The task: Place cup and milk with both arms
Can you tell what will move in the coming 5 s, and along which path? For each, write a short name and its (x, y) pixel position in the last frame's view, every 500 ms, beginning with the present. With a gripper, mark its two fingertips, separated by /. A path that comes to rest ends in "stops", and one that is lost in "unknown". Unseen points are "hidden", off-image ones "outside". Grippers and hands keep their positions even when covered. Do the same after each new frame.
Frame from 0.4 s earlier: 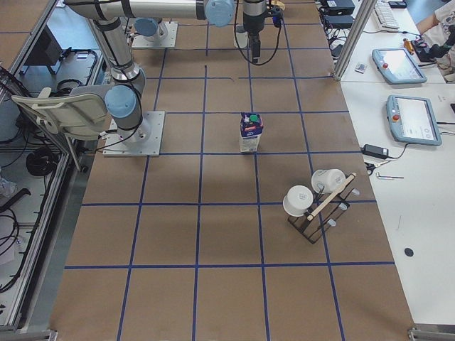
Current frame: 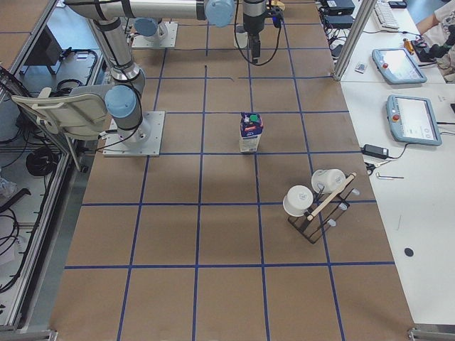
robot's left gripper: outside outside outside outside (246, 11)/(248, 20) (243, 25)/(244, 33) (242, 32)/(242, 36) (245, 34)/(245, 34) (244, 46)/(244, 46) (241, 61)/(241, 62) (244, 68)/(244, 69)
robot's right gripper: (252, 49)/(255, 63) (252, 49)/(255, 63) (252, 49)/(255, 63) (252, 49)/(255, 63) (253, 52)/(255, 66) (257, 72)/(258, 88) (257, 96)/(258, 114) (255, 108)/(255, 126) (250, 111)/(252, 128) (250, 114)/(254, 130) (250, 116)/(253, 130)

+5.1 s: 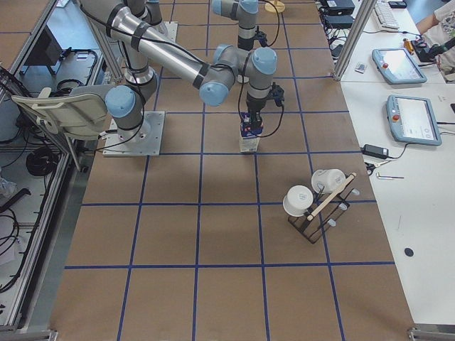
blue and white milk carton: (250, 133) (251, 118) (253, 102) (253, 83) (253, 72) (254, 72) (253, 73) stops
robot's left gripper: (244, 69)/(244, 69) (249, 55)/(252, 62) (251, 21)/(252, 31) outside/(241, 6) outside outside stops
robot's right gripper: (250, 117)/(253, 130) (252, 119)/(253, 124) (255, 93)/(256, 97) (252, 63)/(254, 67) (253, 56)/(253, 60) (254, 58)/(255, 62) (253, 60)/(253, 64) (252, 60)/(252, 65) (253, 51)/(253, 63) (264, 46)/(266, 59) (266, 42)/(269, 55)

